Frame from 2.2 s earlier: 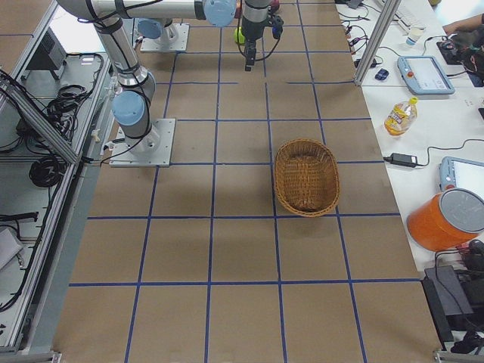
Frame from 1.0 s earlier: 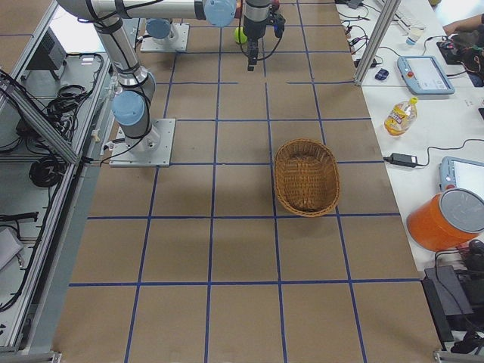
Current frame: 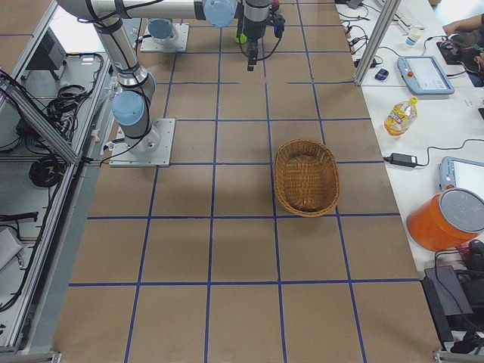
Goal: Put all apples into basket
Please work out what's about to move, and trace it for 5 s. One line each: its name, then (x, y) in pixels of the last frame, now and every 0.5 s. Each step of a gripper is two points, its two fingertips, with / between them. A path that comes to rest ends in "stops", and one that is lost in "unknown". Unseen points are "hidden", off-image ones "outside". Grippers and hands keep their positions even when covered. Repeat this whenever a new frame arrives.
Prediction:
green apple: (240, 36) hidden (262, 54) (265, 63) (268, 78) (268, 79) (268, 79) (268, 79) (268, 79) (269, 79) (274, 76)
robot's left gripper: (240, 28)/(238, 37) (245, 28)/(245, 37) (254, 39)/(257, 46) (262, 64)/(267, 71) (264, 63)/(269, 73) (266, 21)/(268, 32) outside/(264, 0) outside outside outside/(273, 2) outside/(273, 6)
robot's right gripper: (250, 55)/(250, 70) (249, 55)/(250, 70) (249, 56)/(249, 72) (250, 58)/(251, 73) (252, 64)/(253, 79) (261, 66)/(260, 82) (268, 62)/(266, 76) (270, 61)/(267, 74) (270, 65)/(267, 78) (269, 69)/(266, 82) (268, 71)/(265, 84)

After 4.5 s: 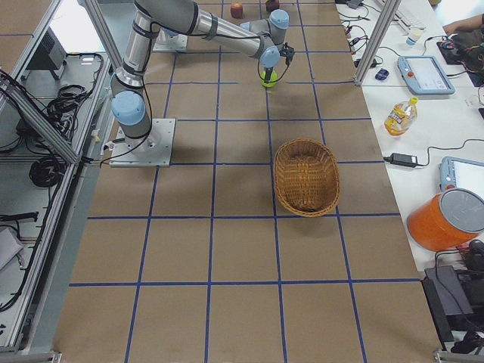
green apple: (268, 79) (274, 76) (280, 74) (288, 81) (301, 111) (309, 137) (308, 159) (308, 177) (308, 191) stops
dark red apple: (271, 4) (271, 4) (271, 4) (271, 4) (271, 4) (271, 4) (272, 9) (268, 34) (262, 63) (261, 76) hidden
robot's left gripper: outside/(273, 2) outside/(273, 6) (275, 1)/(272, 8) (275, 1)/(272, 7) outside/(272, 6) outside/(271, 4) (274, 6)/(274, 13) (273, 29)/(275, 38) (263, 57)/(266, 66) (261, 67)/(263, 77) (261, 42)/(264, 52)
robot's right gripper: (269, 69)/(266, 82) (268, 71)/(265, 84) (273, 70)/(270, 82) (289, 71)/(287, 83) (305, 101)/(305, 116) (306, 133)/(310, 149) (304, 156)/(310, 173) (303, 179)/(310, 197) (303, 182)/(310, 202) (304, 166)/(311, 186) (304, 121)/(308, 138)

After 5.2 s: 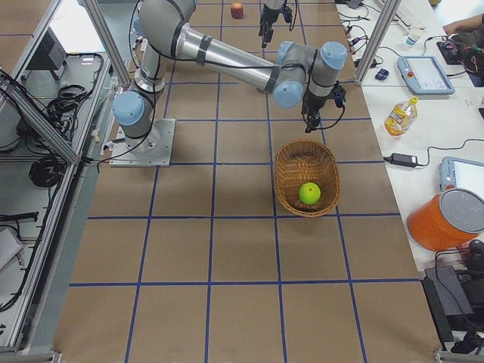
dark red apple: hidden (262, 79) (262, 79) (262, 79) (263, 79) (264, 79) (274, 91) (292, 111) (300, 133) (301, 157) (302, 170)
red-yellow apple: (237, 11) (237, 11) (237, 11) (237, 11) (237, 11) (237, 11) (241, 11) (249, 11) (254, 28) (258, 55) (259, 69)
robot's left gripper: (260, 26)/(262, 37) outside/(251, 3) outside outside/(239, 7) (241, 4)/(237, 12) (241, 8)/(236, 16) (242, 8)/(239, 14) (251, 5)/(249, 12) (258, 27)/(259, 35) (262, 57)/(265, 65) (261, 70)/(265, 77)
robot's right gripper: (303, 104)/(305, 121) (291, 70)/(292, 85) (277, 62)/(280, 75) (267, 64)/(270, 76) (263, 70)/(267, 82) (264, 75)/(268, 85) (278, 71)/(280, 82) (301, 96)/(300, 109) (303, 136)/(304, 151) (306, 159)/(308, 174) (305, 160)/(307, 178)

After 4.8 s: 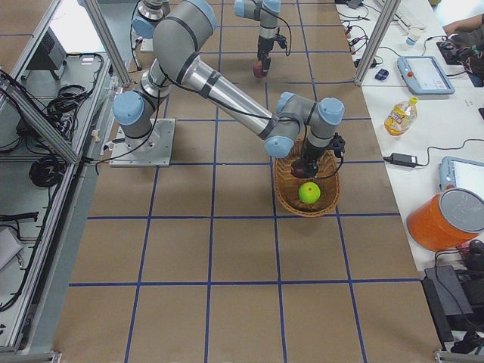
red-yellow apple: (259, 69) hidden hidden hidden hidden (263, 76) (263, 76) (268, 75) (274, 74) (282, 81) (292, 107)
robot's left gripper: (260, 67)/(264, 74) (263, 69)/(268, 76) (260, 54)/(265, 63) (248, 21)/(251, 30) outside/(244, 1) outside stops
robot's right gripper: (305, 162)/(307, 177) (305, 158)/(308, 176) (302, 118)/(304, 136) (291, 77)/(291, 91) (282, 63)/(279, 77) (277, 63)/(272, 75) (269, 71)/(264, 82) (266, 71)/(261, 82) (272, 69)/(268, 79) (291, 79)/(287, 90) (299, 107)/(297, 119)

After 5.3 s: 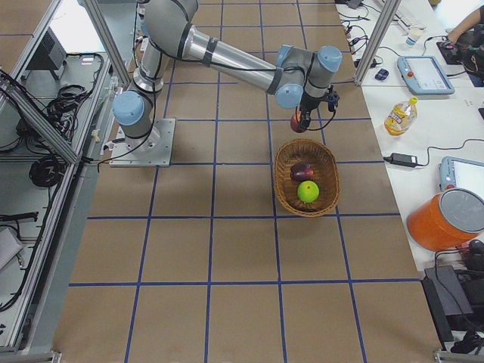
red-yellow apple: (299, 123) (298, 136) (297, 149) (295, 153) stops
robot's right gripper: (300, 124)/(300, 137) (299, 137)/(300, 151) (297, 143)/(298, 157) (296, 142)/(298, 159) (293, 132)/(296, 149) (284, 96)/(285, 112) (264, 68)/(262, 82) (249, 56)/(247, 70) (247, 51)/(245, 65) (249, 54)/(247, 69) (250, 53)/(249, 68)

